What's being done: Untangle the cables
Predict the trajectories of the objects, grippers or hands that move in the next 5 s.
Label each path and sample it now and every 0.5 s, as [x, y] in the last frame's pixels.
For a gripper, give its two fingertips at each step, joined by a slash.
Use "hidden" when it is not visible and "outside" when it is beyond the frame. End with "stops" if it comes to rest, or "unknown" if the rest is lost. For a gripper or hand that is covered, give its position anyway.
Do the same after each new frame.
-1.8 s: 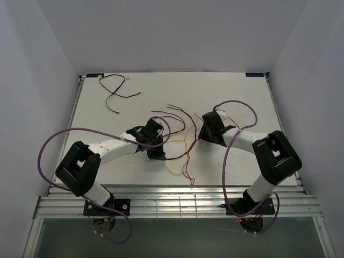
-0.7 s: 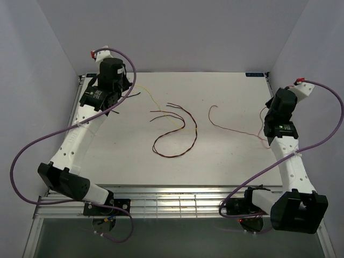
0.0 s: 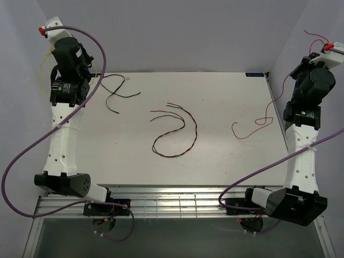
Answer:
yellow cable: [67, 70] [90, 81] [92, 100] [103, 135] stops
thin red cable: [278, 96] [276, 73] [262, 82] [250, 107] stops
robot's left gripper: [77, 50]/[77, 50] [82, 55]/[82, 55] [80, 83]/[80, 83] [96, 142]/[109, 132] [103, 124]/[117, 113] [117, 118]/[130, 108] [123, 121]/[135, 112] [129, 120]/[141, 111] [156, 113]/[167, 106] [152, 108]/[163, 99] [150, 103]/[160, 94]
robot's right gripper: [306, 57]/[306, 57] [304, 30]/[304, 30] [273, 47]/[273, 47] [238, 90]/[253, 93] [229, 90]/[245, 88] [184, 113]/[194, 105] [188, 115]/[192, 112] [189, 119]/[189, 119] [181, 110]/[181, 110] [183, 107]/[183, 107] [183, 106]/[183, 106]

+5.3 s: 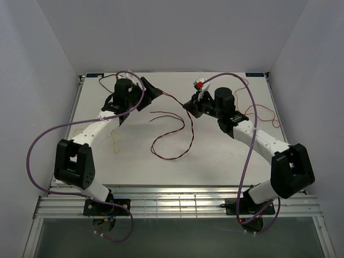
thicker red cable: [172, 126] [171, 127] [171, 128] [169, 130] [168, 130] [167, 131] stops
black cable: [171, 128] [171, 130] [170, 131] [169, 132] [168, 132] [166, 132] stops
robot's left gripper: [151, 102]/[162, 93] [156, 100]/[165, 92] [164, 94]/[164, 94] [165, 97]/[165, 97] [168, 99]/[168, 99] [169, 100]/[169, 100] [169, 103]/[169, 103] [171, 104]/[171, 104] [171, 104]/[171, 104] [175, 100]/[175, 100] [173, 102]/[173, 102]
robot's right gripper: [183, 105]/[183, 105] [179, 109]/[179, 109] [176, 110]/[176, 110] [168, 119]/[174, 111] [167, 112]/[172, 104] [168, 111]/[168, 111] [165, 113]/[169, 105] [165, 114]/[169, 105] [165, 115]/[168, 106] [164, 118]/[164, 117] [170, 112]/[170, 112]

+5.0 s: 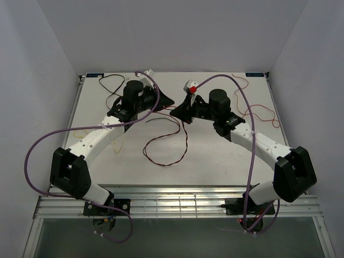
thicker red cable: [167, 133] [168, 133] [173, 126] [185, 100] [206, 73] [227, 58] [239, 59] [235, 65] [234, 61] [232, 71] [235, 70]
black cable: [166, 135] [167, 135] [163, 130] [161, 107] [159, 82] [160, 66] [166, 63] [158, 69] [140, 64] [143, 74] [141, 71]
robot's left gripper: [173, 102]/[173, 102] [168, 103]/[168, 103] [161, 110]/[161, 110] [133, 106]/[133, 106] [87, 31]/[87, 31] [74, 27]/[74, 27] [62, 26]/[62, 26] [47, 27]/[47, 27] [24, 40]/[24, 40] [22, 38]/[22, 38] [17, 41]/[17, 41]
robot's right gripper: [170, 112]/[170, 112] [173, 113]/[173, 113] [181, 114]/[181, 114] [203, 98]/[203, 98] [262, 34]/[262, 34] [296, 29]/[296, 29] [309, 30]/[309, 30] [324, 32]/[324, 32] [339, 35]/[339, 35] [343, 37]/[343, 37] outside

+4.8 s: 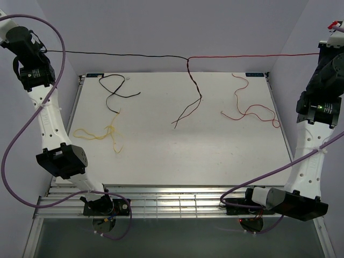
thicker red cable: [236, 68] [235, 73] [234, 77] [235, 76] [234, 81] [235, 82] [237, 84] [239, 80] [237, 86] [242, 85] [243, 88]
black cable: [142, 69] [140, 75] [136, 77] [131, 77] [129, 83] [125, 84] [125, 85] [123, 81] [124, 86] stops
robot's left gripper: [20, 40]/[20, 40] [14, 43]/[14, 43] [12, 46]/[12, 46] [8, 56]/[8, 56] outside outside outside stops

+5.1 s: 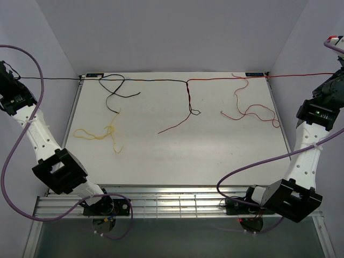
thicker red cable: [243, 88] [243, 90] [243, 91] [242, 94] [242, 95] [242, 98] [248, 114] [220, 122] [215, 129] [225, 114] [238, 75]
black cable: [125, 85] [128, 88] [130, 90] [131, 93] [132, 94] [135, 99] [145, 118] [176, 125] [190, 126] [181, 110] [136, 65]
robot's left gripper: outside outside outside outside outside outside [23, 62]/[23, 62] [126, 75]/[126, 75] [136, 106]/[136, 106] [114, 65]/[114, 65] outside
robot's right gripper: outside outside outside outside outside outside outside [228, 75]/[228, 75] [222, 101]/[222, 101] [263, 65]/[263, 65] outside

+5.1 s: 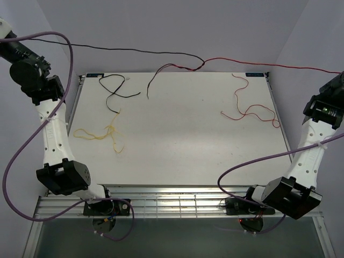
thicker red cable: [240, 67] [250, 94] [231, 102] [214, 122] [207, 133] [200, 138] [197, 138] stops
black cable: [127, 56] [124, 74] [143, 96] [176, 123] [182, 132] [184, 135] [184, 135] [184, 135] [183, 136] stops
robot's left gripper: outside outside [53, 38]/[53, 38] [132, 94]/[132, 94] [133, 127]/[136, 126] [135, 106]/[151, 100] [174, 119]/[190, 119] [196, 126]/[211, 129] [205, 135]/[221, 138] [204, 138]/[219, 141] [204, 145]/[220, 150]
robot's right gripper: outside outside [330, 53]/[330, 53] [228, 90]/[228, 90] [226, 129]/[233, 130] [238, 124]/[255, 127] [230, 130]/[243, 134] [235, 132]/[235, 132] [232, 138]/[232, 138] [229, 134]/[229, 134] [228, 136]/[228, 136]

